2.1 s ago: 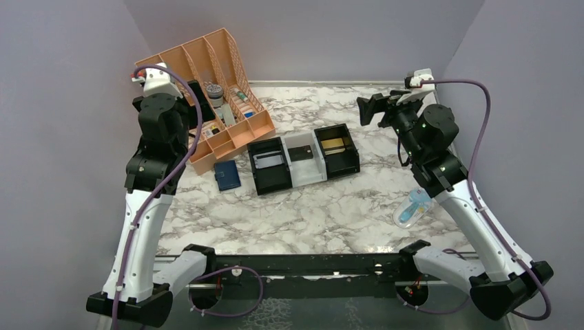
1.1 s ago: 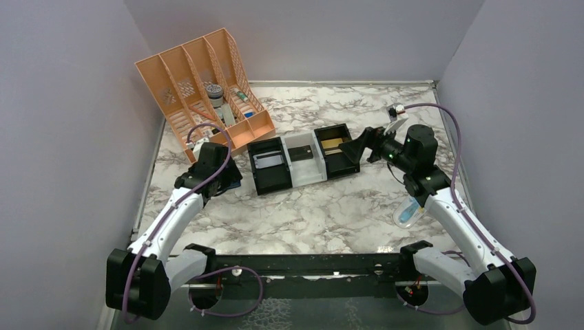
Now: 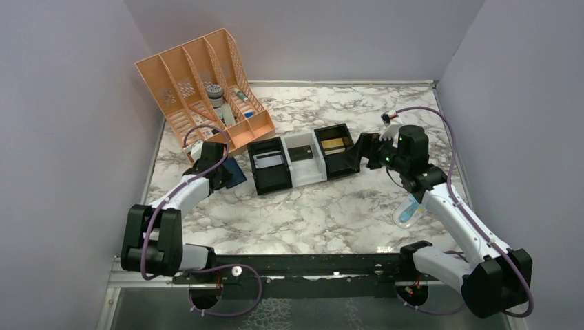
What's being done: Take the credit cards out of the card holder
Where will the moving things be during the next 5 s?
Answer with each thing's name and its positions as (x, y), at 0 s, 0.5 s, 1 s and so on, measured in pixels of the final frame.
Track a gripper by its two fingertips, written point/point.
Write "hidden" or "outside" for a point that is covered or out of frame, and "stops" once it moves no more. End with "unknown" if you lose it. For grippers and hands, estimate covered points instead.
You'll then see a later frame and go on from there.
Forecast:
blue card holder: (231, 173) (228, 185) (229, 194) (250, 191) (284, 199) hidden hidden hidden (311, 214) stops
robot's left gripper: (224, 179)/(227, 177) (226, 182)/(226, 182) (221, 187)/(221, 187) (247, 189)/(247, 189) (289, 208)/(289, 208) (295, 211)/(295, 211) (315, 218)/(315, 218) (317, 216)/(333, 226) (282, 207)/(303, 213) (289, 203)/(311, 208) (293, 205)/(314, 211)
robot's right gripper: (342, 154)/(361, 153) (341, 154)/(360, 153) (339, 159)/(355, 158) (338, 168)/(353, 168) (339, 172)/(355, 171) (342, 182)/(358, 188) (342, 191)/(357, 202) (342, 192)/(358, 202) (335, 209)/(344, 214) (325, 219)/(332, 224) (316, 209)/(322, 213)

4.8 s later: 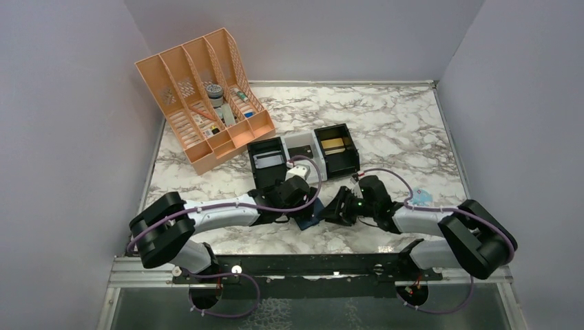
robot's left gripper: (291, 205)/(312, 210) (296, 210)/(313, 214) (297, 216)/(313, 219) (301, 223)/(310, 224) (300, 226)/(308, 227) (292, 220)/(302, 220) (280, 217)/(294, 215) (277, 218)/(294, 215) (275, 219)/(292, 216) (283, 218)/(301, 217) (296, 217)/(313, 216)
robot's right gripper: (320, 214)/(326, 218) (316, 204)/(322, 207) (322, 206)/(330, 209) (320, 216)/(326, 219) (318, 206)/(325, 206) (316, 212)/(322, 210) (315, 215)/(322, 213) (313, 217)/(320, 214) (311, 216)/(317, 213) stops

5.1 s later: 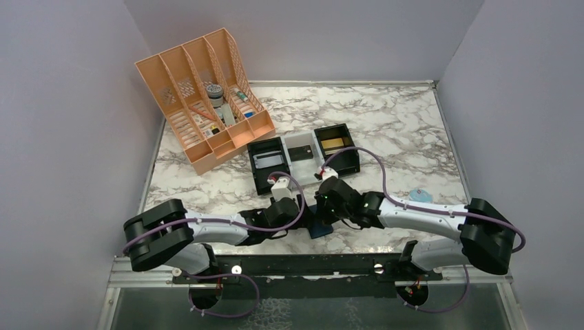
blue card holder: (318, 222) (318, 222) (318, 222) (316, 220) (310, 222) (318, 222) (318, 222) (318, 221) (319, 216) (306, 218) (299, 220)
robot's left gripper: (299, 217)/(314, 216) (293, 219)/(307, 217) (294, 218)/(308, 217) (290, 220)/(305, 218) (294, 219)/(310, 216) (289, 220)/(307, 219) (280, 223)/(298, 221) (279, 222)/(301, 220) (277, 216)/(300, 216) (270, 212)/(292, 209) (262, 213)/(284, 210)
robot's right gripper: (316, 215)/(316, 215) (314, 216)/(321, 213) (320, 217)/(324, 215) (321, 215)/(322, 215) (319, 213)/(319, 213) (336, 216)/(337, 216) (336, 216)/(339, 216) (332, 213)/(334, 213) (331, 202)/(331, 202) (311, 207)/(311, 207) (310, 207)/(310, 207)

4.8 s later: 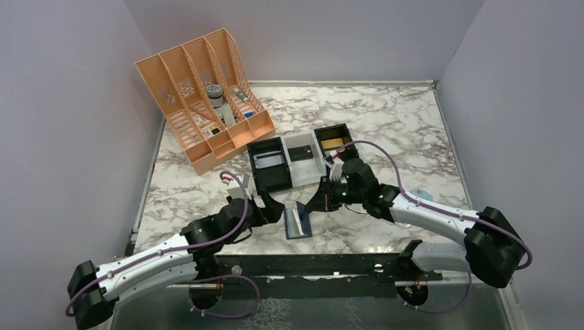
blue card holder: (297, 220) (300, 221) (301, 221) (302, 221) (303, 222) (308, 222) stops
robot's left gripper: (262, 209)/(284, 206) (269, 216)/(289, 215) (286, 218)/(302, 220) (293, 221)/(307, 222) (312, 221)/(322, 222) (316, 225)/(323, 226) (316, 225)/(322, 227) (307, 219)/(317, 223) (283, 212)/(296, 214) (265, 211)/(283, 210) (257, 208)/(277, 203)
robot's right gripper: (306, 208)/(306, 208) (324, 207)/(324, 207) (333, 215)/(333, 215) (327, 212)/(327, 212) (333, 213)/(338, 214) (328, 202)/(329, 202) (314, 216)/(315, 216) (316, 219)/(318, 219) (319, 213)/(324, 212) (309, 218)/(313, 214) (296, 225)/(306, 217)

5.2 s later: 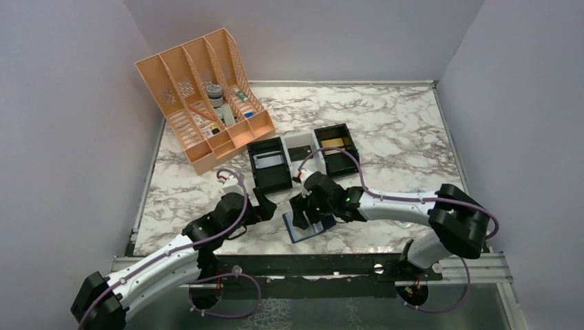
robot's left gripper: (254, 209)/(275, 205) (257, 208)/(278, 206) (258, 209)/(279, 206) (259, 209)/(280, 206) (261, 210)/(281, 207) (261, 210)/(281, 207) (262, 211)/(282, 208) (269, 214)/(286, 212) (275, 215)/(289, 215) (287, 218)/(299, 218) (296, 226)/(309, 228)

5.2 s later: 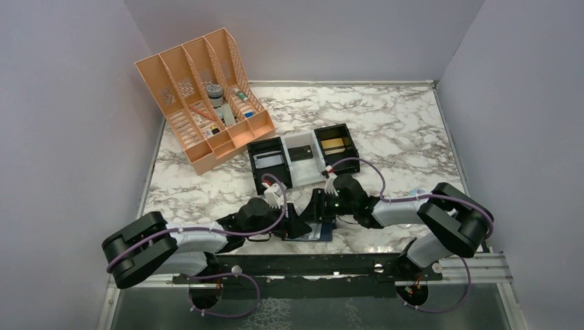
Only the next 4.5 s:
robot's left gripper: (299, 227)/(311, 229) (312, 228)/(323, 231) (318, 229)/(329, 232) (318, 228)/(328, 231) (293, 218)/(310, 222) (266, 214)/(284, 213) (261, 215)/(279, 213) (262, 217)/(280, 214) (274, 218)/(291, 218) (284, 219)/(298, 221)
robot's right gripper: (299, 219)/(306, 219) (301, 216)/(313, 216) (318, 204)/(327, 204) (315, 215)/(320, 215) (312, 216)/(320, 215) (298, 222)/(309, 218) (298, 223)/(309, 219) (301, 221)/(303, 220) (304, 219)/(306, 219) (307, 220)/(308, 220)

